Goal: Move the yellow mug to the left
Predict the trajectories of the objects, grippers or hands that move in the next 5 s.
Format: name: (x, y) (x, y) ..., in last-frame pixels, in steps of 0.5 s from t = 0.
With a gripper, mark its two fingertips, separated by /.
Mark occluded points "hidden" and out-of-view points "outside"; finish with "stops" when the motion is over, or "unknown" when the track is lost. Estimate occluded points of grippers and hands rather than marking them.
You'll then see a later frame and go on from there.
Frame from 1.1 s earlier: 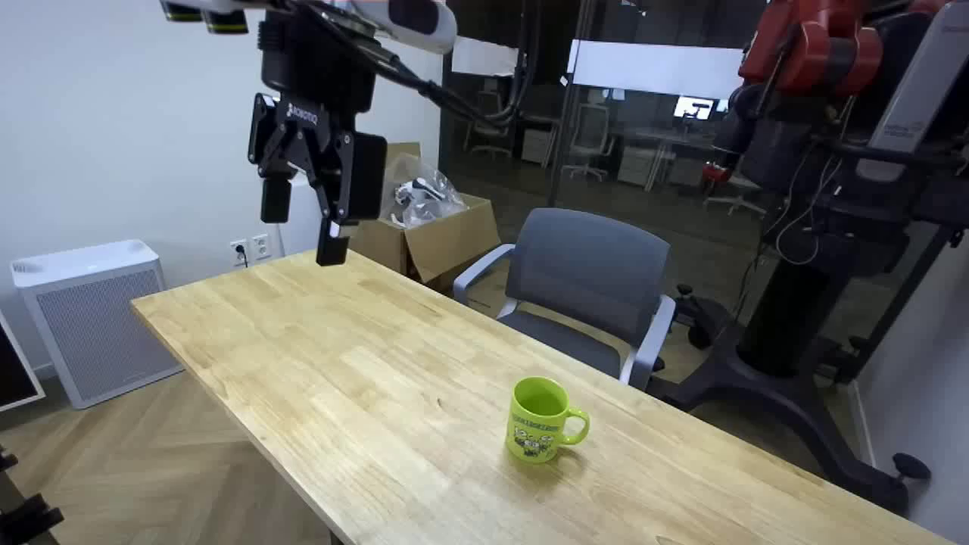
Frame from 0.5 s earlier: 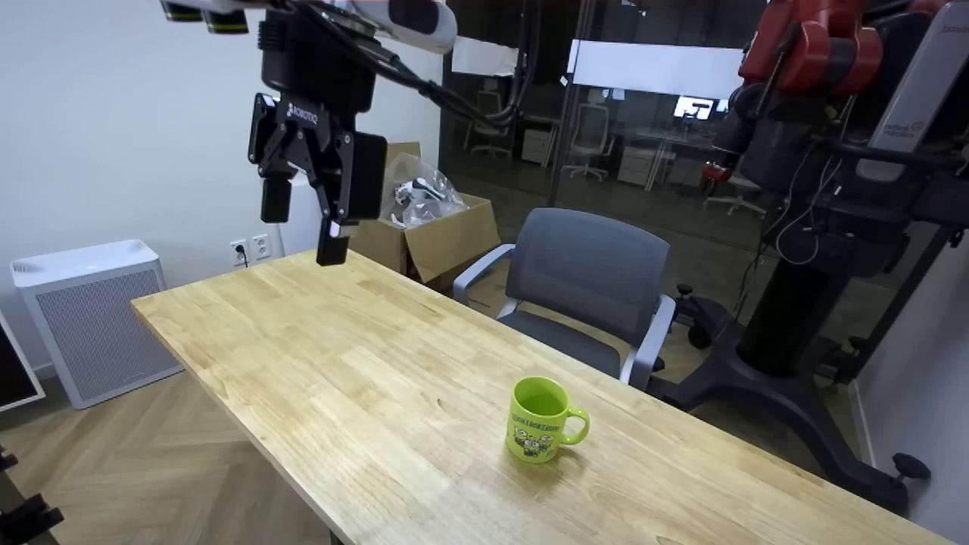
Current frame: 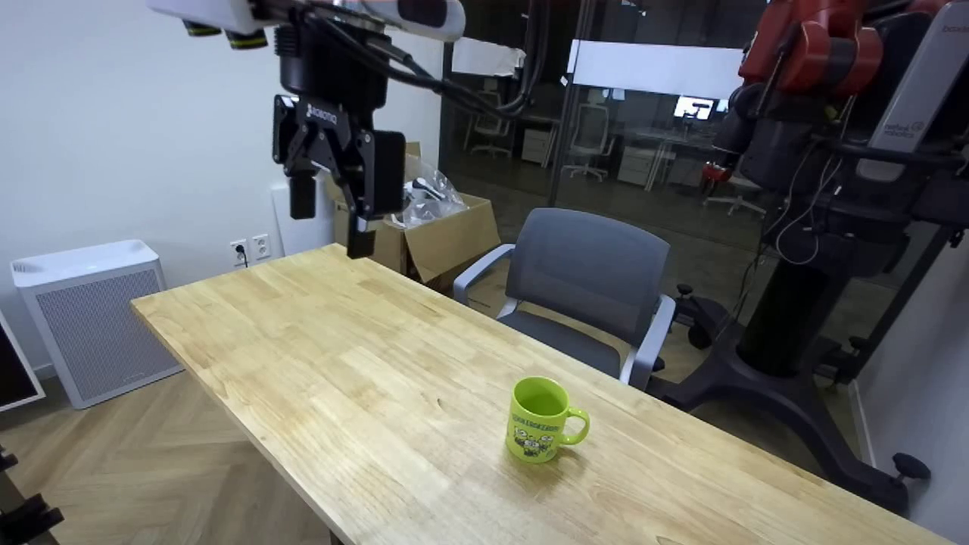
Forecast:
gripper: (360, 251)/(307, 216) (497, 235)/(438, 219) (496, 244)/(437, 227) (516, 286)/(449, 266) (547, 308)/(477, 296) (542, 322)/(479, 310) (541, 366)/(483, 351) (542, 378)/(484, 363) (545, 406)/(488, 391) (539, 414)/(503, 405) (522, 408)/(516, 407)

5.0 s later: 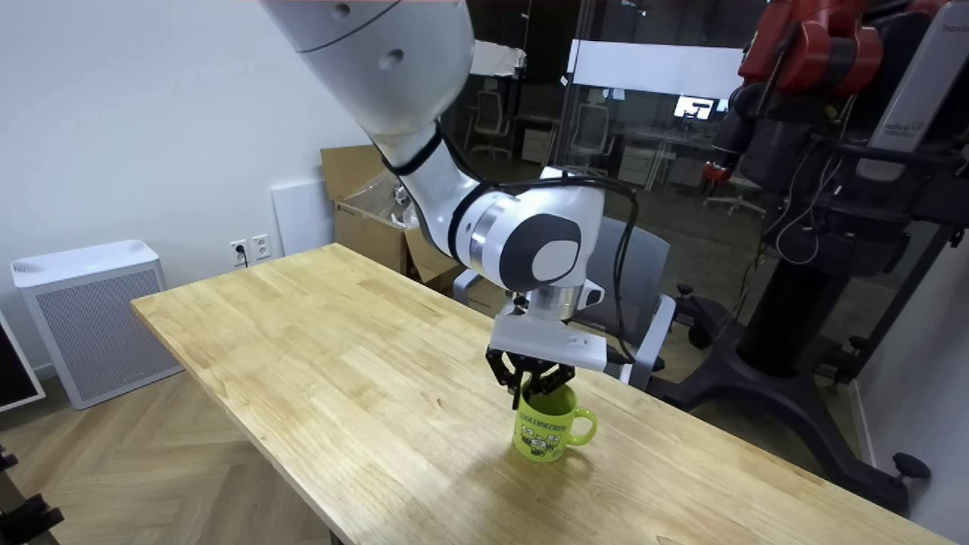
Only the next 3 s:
yellow-green printed mug: (551, 421) (542, 415) (516, 396) (491, 380) (472, 369) stops
gripper: (522, 408)/(516, 407) (518, 405)/(512, 403) (493, 385)/(487, 384) (458, 361)/(452, 360) (452, 355)/(441, 353) (472, 332)/(436, 327) (476, 329)/(433, 323)

